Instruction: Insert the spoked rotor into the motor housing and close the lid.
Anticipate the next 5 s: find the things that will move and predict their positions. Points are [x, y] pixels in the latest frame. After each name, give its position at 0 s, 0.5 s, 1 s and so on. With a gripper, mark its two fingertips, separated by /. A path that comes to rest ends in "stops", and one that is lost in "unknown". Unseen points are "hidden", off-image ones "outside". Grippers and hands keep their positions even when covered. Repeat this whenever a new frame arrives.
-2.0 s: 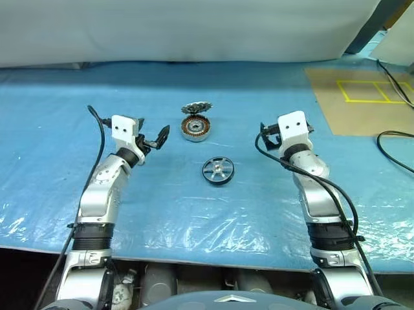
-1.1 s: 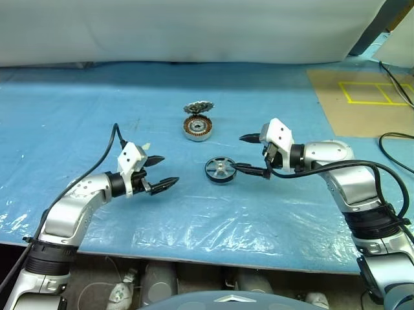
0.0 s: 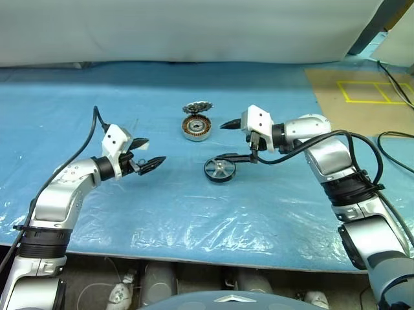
motor housing with copper coils: [196, 128] [198, 127] [199, 127] [197, 126] [196, 126] [195, 126] [193, 127] [190, 139] [196, 161] [193, 165] [199, 164]
round motor lid with circuit board: [197, 107] [199, 107] [200, 106] [199, 105] [197, 105] [196, 106] [193, 108] [190, 119] [198, 139] [193, 142] [199, 143]
spoked rotor: [219, 169] [221, 169] [221, 169] [220, 168] [219, 168] [218, 167] [218, 167] [218, 168] [226, 170] [228, 170] [234, 169]
left gripper: [149, 139]/[166, 157] [146, 134]/[164, 150] [153, 132]/[171, 147] [154, 134]/[173, 149] [155, 136]/[175, 151] [156, 138]/[176, 153] [158, 139]/[177, 154] [160, 139]/[179, 154] [159, 143]/[178, 158] [159, 141]/[179, 156] [162, 141]/[181, 156]
right gripper: [214, 158]/[220, 127] [201, 149]/[203, 119] [188, 138]/[186, 110] [186, 139]/[185, 112] [185, 140]/[184, 114] [185, 138]/[183, 116] [188, 135]/[184, 120] [185, 149]/[181, 132] [194, 170]/[191, 152] [188, 172]/[186, 154] [196, 172]/[193, 154]

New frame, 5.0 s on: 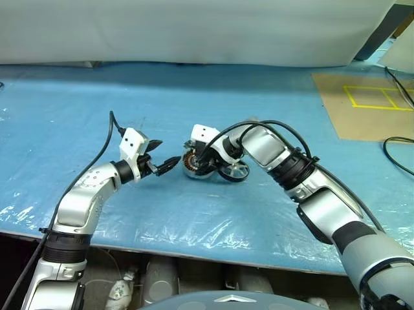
motor housing with copper coils: [199, 164] [215, 165] [211, 168] [212, 171] stops
round motor lid with circuit board: [199, 143] [216, 143] [212, 146] [212, 150] [213, 149] [214, 149] [215, 149] [213, 145] [212, 142] [209, 138] [206, 138]
spoked rotor: [234, 169] [250, 172] [245, 167] stops
left gripper: [162, 141]/[181, 156] [166, 141]/[184, 156] [167, 142]/[185, 158] [168, 143]/[186, 158] [176, 151]/[191, 169] [188, 162]/[198, 179] [202, 167]/[208, 178] [216, 149]/[219, 159] [218, 144]/[223, 153] [210, 136]/[215, 146] [208, 136]/[213, 147]
right gripper: [196, 172]/[193, 154] [212, 174]/[210, 155] [205, 177]/[204, 158] [205, 183]/[207, 168] [214, 177]/[218, 168] [213, 167]/[216, 163] [212, 170]/[215, 167] [208, 176]/[212, 173] stops

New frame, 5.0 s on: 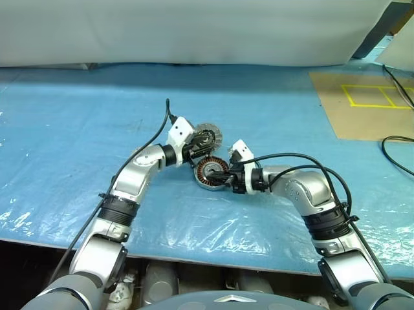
small metal ring washer: hidden hidden hidden hidden [146, 160] [146, 160] [146, 160] [147, 162] [148, 162] [147, 164] [164, 167]
left gripper: [208, 136]/[213, 147] [204, 138]/[211, 148] [213, 147]/[219, 156] [191, 161]/[197, 170] [150, 142]/[158, 150] [147, 151]/[156, 157] [145, 156]/[154, 160] [144, 159]/[154, 164] [145, 157]/[154, 163] [146, 161]/[152, 164] [163, 164]/[168, 168]
right gripper: [206, 178]/[210, 174] [206, 178]/[210, 174] [210, 180]/[213, 177] [223, 160]/[228, 151] [228, 159]/[232, 147] [228, 163]/[233, 153] [231, 163]/[236, 153] [233, 163]/[239, 154] [234, 164]/[240, 155] stops

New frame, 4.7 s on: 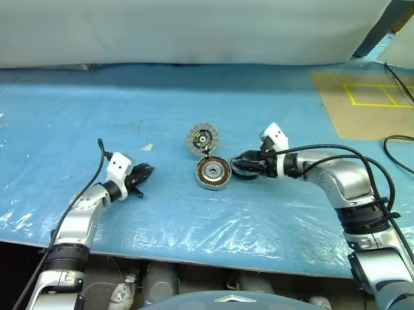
small metal ring washer: [149, 167] [173, 168] [197, 168] [215, 168] [217, 170] [217, 170] [215, 170] stops
left gripper: [148, 164]/[154, 168] [172, 164]/[177, 168] [196, 163]/[200, 168] [215, 163]/[218, 169] [217, 164]/[219, 170] [216, 163]/[219, 173] [208, 156]/[214, 173] [192, 160]/[200, 175] [187, 165]/[196, 180] [187, 168]/[196, 183] [188, 170]/[197, 185]
right gripper: [234, 163]/[240, 155] [233, 168]/[240, 159] [233, 173]/[240, 163] [233, 176]/[241, 165] [234, 174]/[244, 165] [235, 174]/[246, 165] [230, 166]/[237, 159] [214, 160]/[218, 156] [207, 170]/[210, 166] [208, 170]/[211, 166] [207, 163]/[210, 159]

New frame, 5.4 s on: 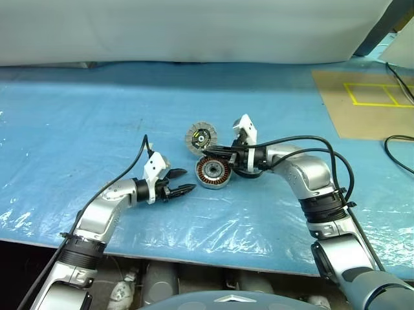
spoked rotor: [248, 165] [248, 166] [246, 165] [248, 165] [246, 163] [245, 164] [247, 162] [249, 159] stops
left gripper: [188, 171]/[196, 185] [189, 169]/[198, 184] [191, 167]/[200, 181] [195, 171]/[204, 186] [195, 173]/[204, 187] [197, 177]/[206, 192] stops
right gripper: [202, 152]/[205, 149] [213, 168]/[216, 162] [233, 162]/[234, 147] [249, 164]/[243, 145] [252, 166]/[241, 147] [250, 169]/[239, 150] [247, 166]/[237, 149] [243, 162]/[236, 147] [242, 159]/[237, 145] [249, 162]/[245, 148] [251, 161]/[249, 147]

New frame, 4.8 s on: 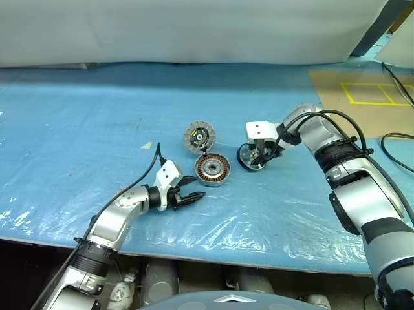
spoked rotor: [252, 157] [248, 155] [228, 147] [218, 160] [216, 164] [216, 162] [215, 164] [214, 166] stops
left gripper: [197, 178]/[206, 193] [197, 178]/[206, 193] [191, 171]/[200, 187] [191, 167]/[199, 184] [187, 161]/[194, 180] [185, 161]/[193, 180] [184, 164]/[191, 182] [182, 166]/[190, 183] [180, 163]/[188, 179] [176, 152]/[186, 165] [171, 143]/[182, 152]
right gripper: [252, 163]/[249, 148] [249, 159]/[248, 146] [232, 152]/[228, 138] [223, 164]/[217, 152] [220, 167]/[215, 155] [218, 165]/[215, 155] [214, 166]/[212, 157] [210, 166]/[209, 159] [206, 164]/[208, 160] [204, 161]/[206, 156] [205, 157]/[208, 152]

